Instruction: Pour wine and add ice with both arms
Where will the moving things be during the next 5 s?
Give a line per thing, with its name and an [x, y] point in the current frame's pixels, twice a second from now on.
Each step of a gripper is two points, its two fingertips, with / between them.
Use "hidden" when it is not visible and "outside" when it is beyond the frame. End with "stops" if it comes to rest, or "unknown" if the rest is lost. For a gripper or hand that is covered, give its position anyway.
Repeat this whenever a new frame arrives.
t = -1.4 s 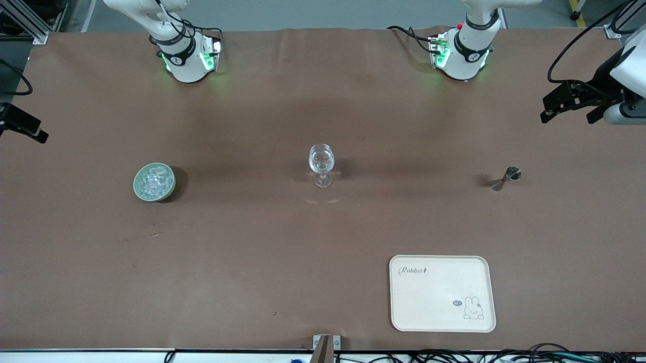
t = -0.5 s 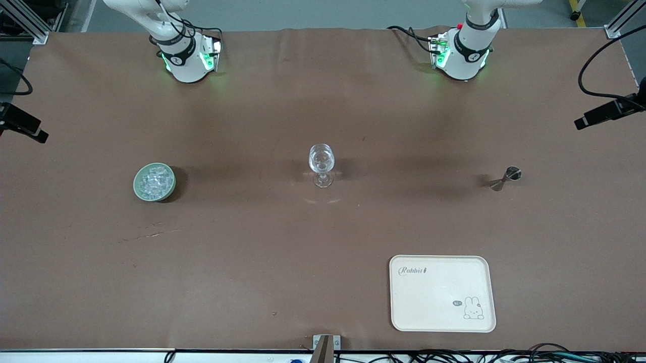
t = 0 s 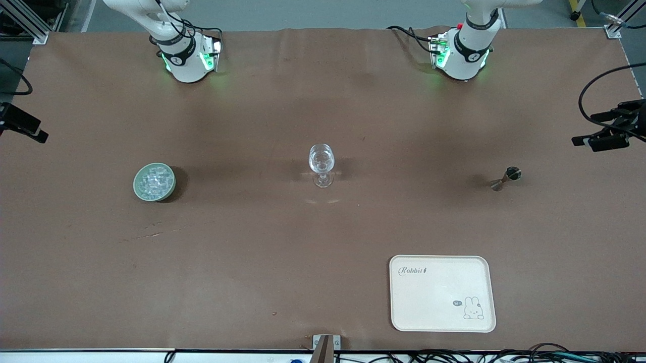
robot's left gripper: [573, 141]/[591, 120] [567, 161]/[572, 135] [566, 171]/[564, 143] [551, 168]/[545, 143] [534, 181]/[526, 157] [525, 187]/[518, 163] [519, 188]/[512, 164] [513, 192]/[506, 168] [509, 194]/[502, 171] [505, 195]/[499, 171] [505, 196]/[498, 174]
robot's right gripper: [3, 135]/[45, 139] [3, 135]/[45, 139] [28, 143]/[67, 148] [86, 166]/[118, 169] [119, 172]/[147, 175] [133, 176]/[159, 178] [137, 178]/[159, 180] [142, 178]/[159, 179] [143, 178]/[158, 179] [146, 178]/[156, 179] [148, 176]/[154, 177]

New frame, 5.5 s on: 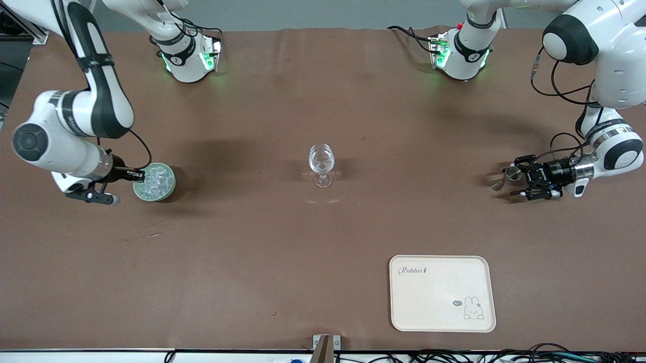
metal jigger: [507, 178] [507, 179] [508, 180] [518, 180] [533, 176] [544, 171] [531, 164] [497, 153] [420, 151] [378, 148] [359, 149]
clear ice cube: [143, 178] [101, 171] [56, 156] [45, 139] [46, 139] [49, 139] [48, 139] [50, 139] stops
robot's left gripper: [511, 193]/[503, 172] [506, 192]/[500, 173] [503, 185]/[501, 179] [513, 187]/[510, 181] [531, 181]/[528, 175] [538, 180]/[535, 174] [525, 172]/[524, 165] [488, 161]/[488, 154] [413, 161]/[414, 153] [376, 156]/[377, 149] [359, 154]/[360, 147]
robot's right gripper: [134, 178]/[141, 179] [93, 173]/[101, 174] [48, 152]/[58, 153] [39, 138]/[48, 139] [40, 138]/[50, 139] [43, 138]/[53, 139] [41, 137]/[51, 139] [43, 137]/[53, 139] [44, 137]/[53, 139] stops

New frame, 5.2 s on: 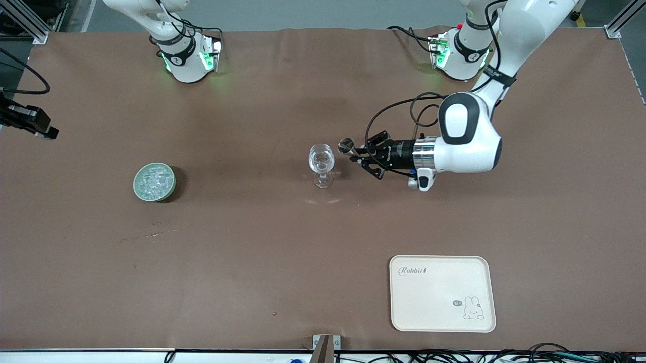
metal jigger: [349, 149] [341, 154] [337, 156] [333, 156] [332, 157] [330, 157] [330, 156] [329, 155] [355, 158] [394, 170] [409, 195]
clear ice cube: [53, 136] [53, 136] [53, 136] [53, 136] [53, 136] [53, 136] [53, 136] [53, 136] [65, 135] [134, 131] [217, 137]
robot's left gripper: [351, 158]/[352, 152] [342, 163]/[344, 156] [340, 164]/[342, 158] [337, 163]/[339, 157] [336, 165]/[339, 159] [335, 165]/[337, 159] [333, 164]/[335, 158] [332, 163]/[334, 156] [358, 168]/[360, 161] [393, 180]/[395, 173] [410, 199]/[411, 192]
robot's right gripper: [46, 133]/[56, 135] [47, 133]/[56, 135] [47, 133]/[56, 135] [47, 133]/[56, 135] [47, 133]/[56, 135] [47, 133]/[56, 135] [47, 133]/[56, 135] [47, 133]/[56, 135] [59, 132]/[68, 134] [125, 128]/[133, 131] [217, 129]/[225, 133]

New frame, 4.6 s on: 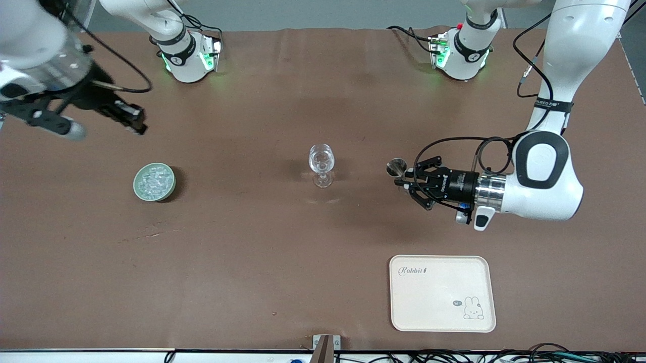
metal jigger: [398, 171] [411, 198] [424, 225] [439, 246] [445, 258] [445, 267] [445, 274] [445, 282] stops
clear ice cube: [141, 131] [226, 138] [307, 145] [325, 152] [328, 154] [329, 154] [329, 154] [329, 154] [328, 156] [323, 160] [321, 163]
robot's left gripper: [394, 181]/[396, 174] [411, 203]/[412, 195] [417, 229]/[417, 222] [431, 252]/[430, 245] [441, 262]/[439, 255] [444, 278]/[442, 271] [442, 288]/[439, 282] [441, 288]/[438, 281] [441, 288]/[438, 281] [444, 293]/[436, 276] [452, 297]/[438, 268]
robot's right gripper: [134, 127]/[142, 131] [225, 131]/[233, 134] [290, 144]/[297, 148] [310, 149]/[316, 152] [317, 150]/[324, 154] [319, 150]/[325, 153] [319, 149]/[325, 152] [319, 149]/[325, 152] [317, 148]/[327, 153] [310, 146]/[331, 157] [258, 146]/[289, 163]

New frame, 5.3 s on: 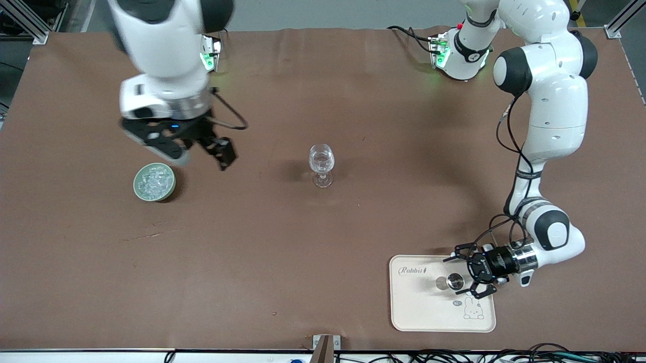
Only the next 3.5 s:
robot's left gripper: [455, 293]/[443, 263] [486, 280]/[477, 249] [512, 262]/[506, 231] [538, 235]/[547, 211] [540, 206]/[567, 192] [538, 182]/[570, 176] [518, 152]/[553, 152] [524, 151]/[562, 151]
robot's right gripper: [194, 148]/[227, 167] [86, 145]/[123, 163] [7, 118]/[49, 130] outside/[29, 125] outside/[34, 135] [5, 129]/[49, 135] stops

